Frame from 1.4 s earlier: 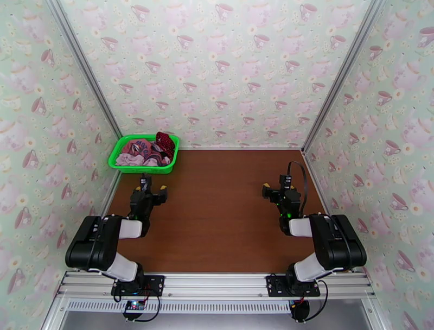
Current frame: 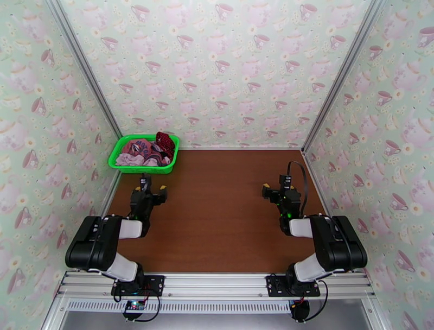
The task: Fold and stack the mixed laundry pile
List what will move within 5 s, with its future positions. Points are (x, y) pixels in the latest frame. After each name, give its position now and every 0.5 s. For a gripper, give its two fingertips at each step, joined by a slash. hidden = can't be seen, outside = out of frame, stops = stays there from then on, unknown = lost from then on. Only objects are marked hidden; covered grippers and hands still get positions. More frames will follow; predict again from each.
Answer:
red tank top with navy trim: (143, 151) (143, 151) (143, 151) (143, 151) (143, 151) (143, 137) (148, 127) (167, 132) (188, 159) (203, 161) (208, 154)
pale pink garment: (137, 160) (137, 160) (137, 160) (137, 160) (137, 160) (143, 160) (148, 161) (150, 159) hidden hidden (151, 158)
left gripper: (138, 187)/(164, 186) (137, 169)/(158, 167) (135, 151)/(151, 148) (139, 145)/(149, 143) (146, 147)/(150, 146) (136, 117)/(139, 118) (133, 95)/(135, 96) (152, 100)/(154, 101) (176, 122)/(178, 123) (199, 129)/(201, 130) (208, 143)/(210, 145)
right gripper: (265, 183)/(292, 185) (257, 179)/(273, 182) (249, 175)/(254, 179) (243, 174)/(244, 178) (239, 175)/(239, 179) (237, 173)/(237, 177) (235, 173)/(237, 176) (231, 180)/(240, 177) (232, 186)/(246, 179) (237, 187)/(245, 186) (239, 187)/(239, 191)

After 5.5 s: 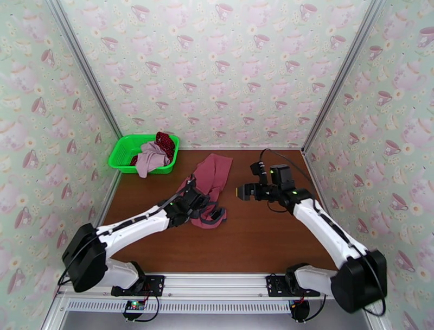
red tank top with navy trim: (205, 189) (204, 192) (202, 192) (204, 194) (208, 195) (222, 197) (232, 195) (237, 180) (233, 173) (223, 191) (219, 194)
left gripper: (203, 207)/(205, 209) (189, 210)/(190, 219) (180, 202)/(182, 215) (178, 202)/(182, 213) (179, 198)/(184, 209) (192, 183)/(195, 194) (201, 171)/(202, 181) (195, 155)/(197, 160) (189, 155)/(191, 157) (201, 191)/(203, 198) (193, 190)/(196, 199)
right gripper: (237, 190)/(237, 195) (214, 198)/(214, 204) (206, 198)/(207, 204) (214, 197)/(215, 201) (226, 196)/(227, 198) (253, 196)/(254, 199) (271, 193)/(273, 195) (279, 171)/(281, 174) (279, 165)/(280, 168) (272, 185)/(274, 188) (271, 189)/(272, 192)

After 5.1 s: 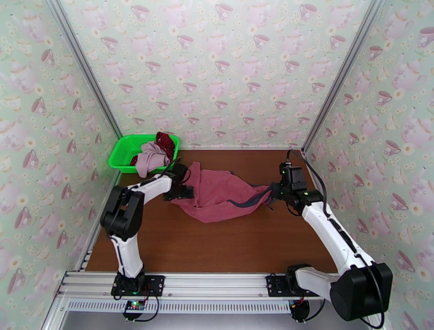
red tank top with navy trim: (218, 194) (217, 192) (215, 190) (214, 188) (214, 187) (215, 187) (215, 187) (214, 187) (211, 191) (210, 192) (204, 193)
left gripper: (191, 188)/(193, 197) (193, 177)/(195, 184) (195, 166)/(197, 170) (197, 155)/(199, 157) (188, 168)/(190, 174) (178, 181)/(180, 191) (179, 183)/(182, 193) (177, 187)/(179, 191) (172, 209)/(174, 211) (167, 212)/(169, 214) (159, 207)/(161, 209)
right gripper: (271, 189)/(272, 192) (271, 190)/(272, 192) (271, 190)/(272, 193) (271, 190)/(272, 193) (271, 190)/(272, 193) (271, 191)/(272, 193) (271, 191)/(272, 194) (271, 191)/(272, 194) (270, 191)/(271, 194) (270, 191)/(271, 194) (260, 195)/(261, 199)

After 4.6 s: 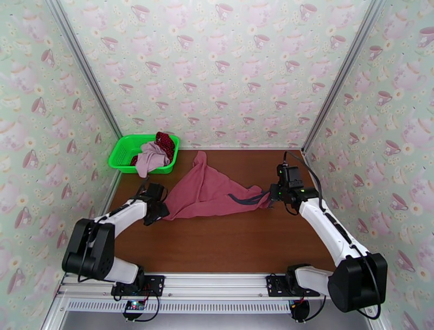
red tank top with navy trim: (210, 192) (202, 193) (195, 194) (193, 198) (192, 202) (192, 202) (192, 202) (192, 202) (192, 195) (200, 181) (215, 177)
left gripper: (165, 212)/(167, 214) (157, 206)/(159, 208) (149, 200)/(151, 202) (146, 199)/(148, 201) (143, 198)/(145, 200) (144, 198)/(146, 201) (144, 199)/(146, 201) (144, 199)/(146, 201) (141, 186)/(143, 188) (127, 161)/(129, 163) (132, 143)/(134, 145)
right gripper: (270, 191)/(271, 194) (257, 196)/(258, 200) (244, 202)/(245, 206) (235, 222)/(237, 227) (227, 246)/(230, 252) (224, 247)/(228, 252) (220, 247)/(226, 251) (216, 248)/(224, 251) (231, 225)/(234, 227) (268, 176)/(270, 179) (292, 149)/(293, 152)

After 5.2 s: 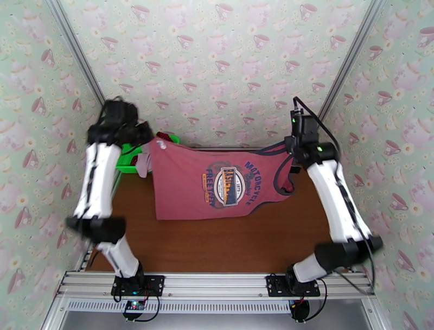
red tank top with navy trim: (217, 181) (230, 140) (234, 141) (228, 172) (226, 180) (223, 188) (221, 197) stops
left gripper: (151, 135)/(153, 137) (156, 108)/(158, 110) (168, 137)/(170, 140) (172, 181)/(174, 183) (166, 185)/(168, 187) (163, 200)/(165, 202) (160, 215)/(162, 217) (159, 218)/(161, 220) (158, 215)/(161, 219) (156, 205)/(164, 216) (153, 202)/(162, 212)
right gripper: (286, 143)/(288, 145) (300, 122)/(302, 125) (291, 151)/(292, 154) (281, 194)/(282, 196) (286, 201)/(288, 203) (279, 217)/(280, 219) (271, 232)/(273, 235) (271, 230)/(275, 228) (275, 219)/(281, 213) (284, 201)/(288, 197) (284, 188)/(286, 189)

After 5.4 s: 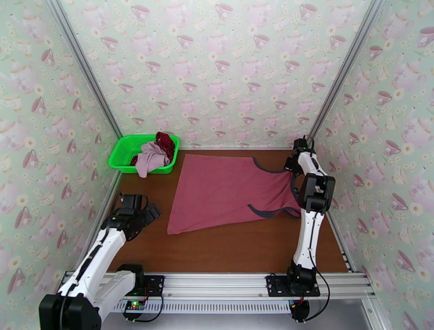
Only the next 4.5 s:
left gripper: (153, 204)/(160, 215) (152, 202)/(159, 213) (151, 200)/(159, 211) (151, 201)/(159, 212) (152, 202)/(160, 213) (153, 203)/(161, 214) (159, 205)/(166, 216) (165, 208)/(172, 219) (174, 224)/(179, 235) (171, 227)/(176, 237)
right gripper: (285, 168)/(288, 170) (286, 170)/(292, 164) (248, 194)/(250, 202) (245, 200)/(247, 206) (248, 204)/(249, 206) (252, 213)/(253, 215) (252, 212)/(255, 217) (252, 207)/(255, 217) (249, 215)/(258, 223) (245, 234)/(256, 238)

